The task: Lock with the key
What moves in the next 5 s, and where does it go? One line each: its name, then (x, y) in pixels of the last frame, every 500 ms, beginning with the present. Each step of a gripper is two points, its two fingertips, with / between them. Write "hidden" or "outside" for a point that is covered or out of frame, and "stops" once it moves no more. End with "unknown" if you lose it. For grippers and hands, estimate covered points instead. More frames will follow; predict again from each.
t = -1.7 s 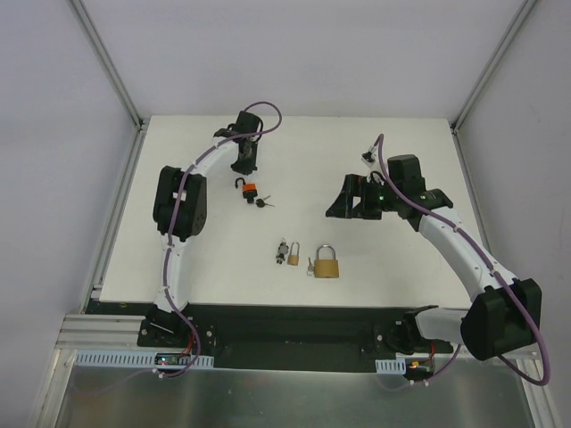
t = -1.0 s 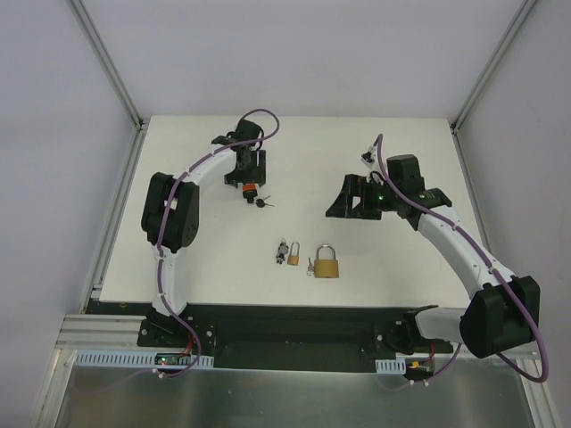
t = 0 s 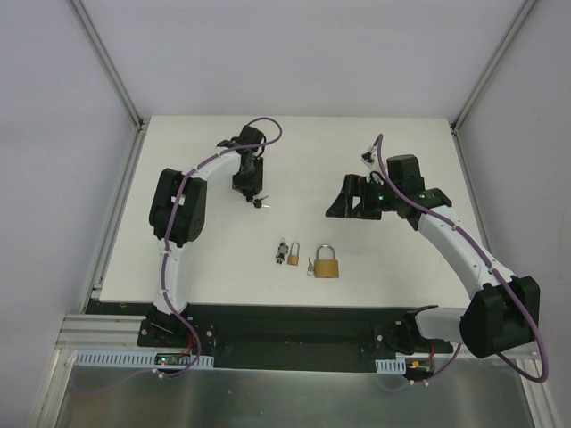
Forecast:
orange padlock: (247, 187) (270, 183) (288, 186) (298, 197) (299, 197) (299, 197) (299, 195) (309, 190) (311, 187) (312, 186) (315, 188)
bunch of black-headed keys: (257, 202) (263, 205) (272, 212) (284, 223) (283, 223) (277, 223) (278, 224) (285, 219) (285, 214) (288, 212) (294, 210)
robot's left gripper: (247, 191)/(258, 191) (268, 174)/(280, 179) (281, 194)/(289, 202) (295, 202)/(300, 212) (296, 201)/(301, 210) (295, 200)/(300, 210) (293, 186)/(306, 210) (297, 176)/(310, 192) (310, 181)/(316, 191) (310, 190)/(314, 196) (313, 192)/(316, 197)
robot's right gripper: (327, 213)/(348, 215) (328, 208)/(347, 208) (323, 182)/(332, 179) (311, 180)/(315, 174) (303, 185)/(304, 179) (305, 184)/(305, 183) (304, 181)/(304, 181) (318, 175)/(318, 175) (320, 173)/(320, 173) stops

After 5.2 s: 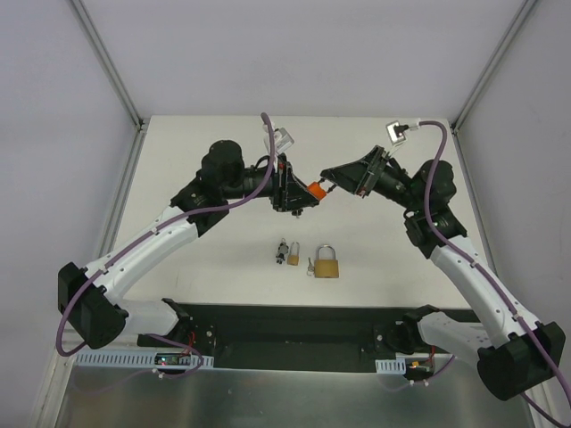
orange padlock: (318, 190) (317, 187) (316, 186) (317, 187) (318, 188) (320, 189) (320, 192) (320, 196) (320, 200) (318, 204) (318, 207)
bunch of black-headed keys: (298, 210) (301, 213) (295, 213) (298, 214) (301, 217) (304, 220) (305, 222) (304, 223) (305, 229) (305, 234) (305, 235)
robot's left gripper: (317, 195)/(320, 199) (318, 192)/(319, 197) (318, 189)/(319, 195) (319, 192)/(320, 197) (320, 192)/(321, 197) (323, 194)/(322, 198) (324, 197)/(323, 202) (324, 199)/(323, 204) (324, 203)/(323, 207) (321, 207)/(321, 212) (321, 208)/(321, 212)
robot's right gripper: (322, 171)/(324, 171) (327, 167)/(329, 163) (326, 170)/(327, 168) (321, 168)/(321, 166) (321, 166)/(321, 166) (320, 167)/(320, 166) (319, 169)/(319, 169) (320, 174)/(320, 174) (315, 178)/(315, 178) (312, 190)/(312, 190) (312, 191)/(312, 190)

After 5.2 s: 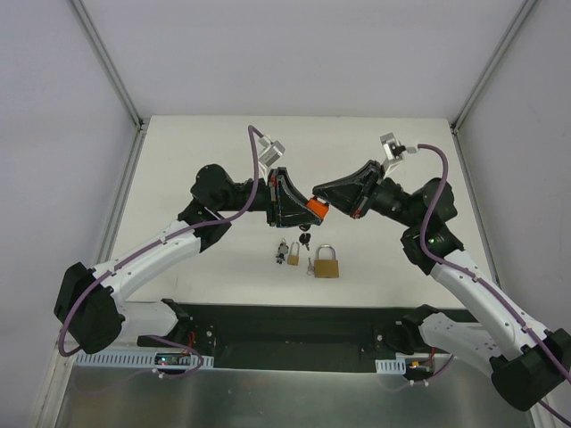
orange padlock: (318, 207) (318, 207) (316, 201) (312, 199) (307, 198) (305, 196) (308, 193) (307, 189) (305, 185) stops
bunch of black-headed keys: (305, 235) (304, 231) (297, 223) (295, 222) (296, 224) (298, 223) (299, 220) (299, 217) (298, 215) stops
robot's left gripper: (321, 207)/(321, 211) (321, 206)/(321, 210) (318, 198)/(318, 202) (316, 186)/(315, 191) (312, 176)/(312, 182) (301, 162)/(305, 187) (311, 181)/(315, 196) (318, 193)/(318, 196) (314, 189)/(315, 192) (314, 182)/(315, 186) (315, 181)/(315, 185)
robot's right gripper: (312, 191)/(312, 191) (312, 193)/(312, 193) (312, 194)/(312, 194) (310, 178)/(310, 178) (304, 166)/(304, 166) (300, 182)/(300, 181) (301, 181)/(301, 181) (301, 176)/(301, 175) (308, 170)/(312, 162) (298, 170)/(299, 167) (297, 168)/(297, 166)

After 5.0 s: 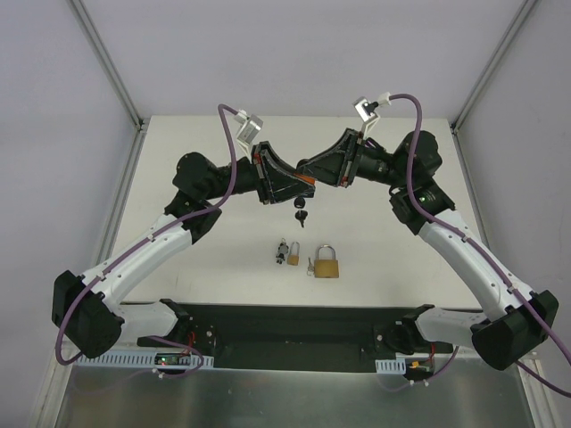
orange padlock: (305, 180) (303, 275) (342, 302) (356, 311) (356, 311) (356, 311) (356, 311) (355, 312) (356, 313) (357, 312) (347, 297)
bunch of black-headed keys: (301, 211) (306, 254) (356, 291) (375, 300) (375, 300) (375, 300) (375, 300) (375, 301) (376, 301) (375, 301) (366, 296)
small silver key: (310, 267) (310, 267) (361, 258) (378, 254) (378, 254) hidden hidden hidden hidden hidden hidden
robot's left gripper: (315, 181)/(315, 185) (302, 180)/(305, 204) (294, 196)/(304, 214) (288, 218)/(301, 232) (293, 234)/(306, 249) (299, 253)/(317, 268) (295, 255)/(313, 269) stops
robot's right gripper: (297, 168)/(297, 166) (302, 158)/(302, 158) (309, 165)/(309, 165) (332, 200)/(333, 200) (342, 248)/(354, 247) (350, 291)/(376, 285) (349, 305)/(370, 299) (349, 309)/(366, 304) (350, 310)/(368, 306) (355, 312)/(368, 308) (345, 297)/(358, 294)

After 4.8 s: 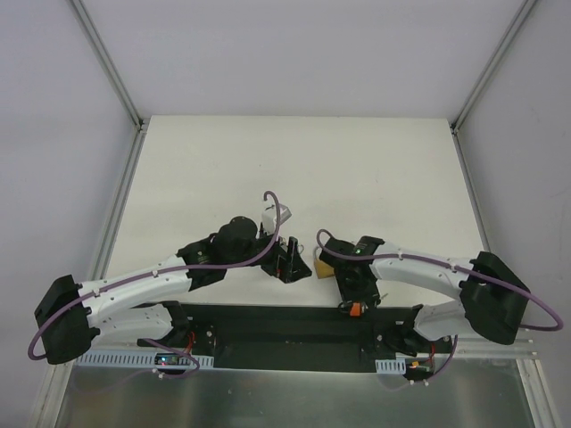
orange padlock: (354, 309) (336, 271) (328, 238) (325, 214) (323, 205) (320, 207) (318, 211) (316, 232) (318, 231) (325, 212) (332, 196)
bunch of black-headed keys: (375, 301) (352, 278) (342, 252) (339, 233) (334, 225) (323, 228) (317, 233) (316, 256) (316, 255) (320, 237) (323, 222)
robot's left gripper: (292, 258)/(311, 272) (288, 247)/(308, 262) (298, 215)/(317, 230) (311, 210)/(330, 226) (327, 208)/(338, 220) (330, 207)/(333, 210) (321, 218)/(324, 221) (320, 241)/(321, 245) (320, 242)/(321, 246) (305, 215)/(315, 235) (318, 209)/(324, 229)
robot's right gripper: (352, 307)/(365, 304) (340, 266)/(353, 267) (324, 233)/(334, 238) (328, 212)/(335, 219) (327, 204)/(333, 211) (327, 203)/(331, 208) (326, 194)/(341, 197) (314, 212)/(317, 207) (309, 223)/(309, 223) (328, 195)/(328, 195) (333, 179)/(334, 179)

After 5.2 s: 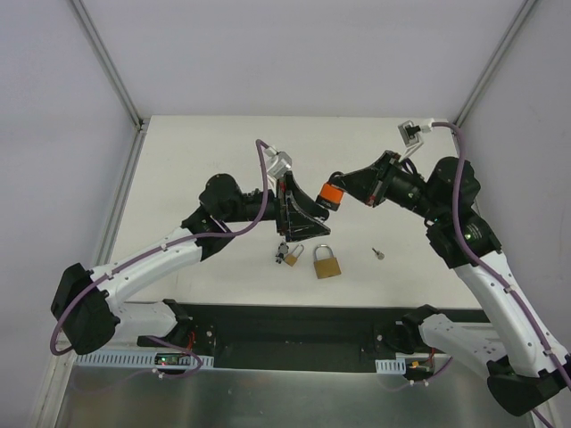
orange padlock: (331, 193) (331, 193) (346, 170) (326, 187) (285, 235) (263, 256) stops
bunch of black-headed keys: (321, 219) (323, 225) (315, 249) (283, 233) (255, 244) (243, 252) stops
robot's left gripper: (328, 213)/(330, 229) (330, 225)/(330, 226) (322, 251)/(322, 252) (289, 229)/(290, 229) (250, 243)/(251, 243) (245, 250)/(246, 249) (246, 251)/(247, 251) (243, 249)/(255, 242) (235, 230)/(256, 221) (231, 218)/(252, 214) (222, 218)/(245, 212)
robot's right gripper: (334, 178)/(334, 178) (335, 177)/(335, 177) (353, 154)/(353, 154) (328, 171)/(328, 171) (278, 228)/(278, 228) (260, 249)/(260, 249) (258, 243)/(258, 243) (256, 238)/(266, 239) (260, 206)/(280, 207) (322, 176)/(342, 177) (349, 195)/(375, 196)

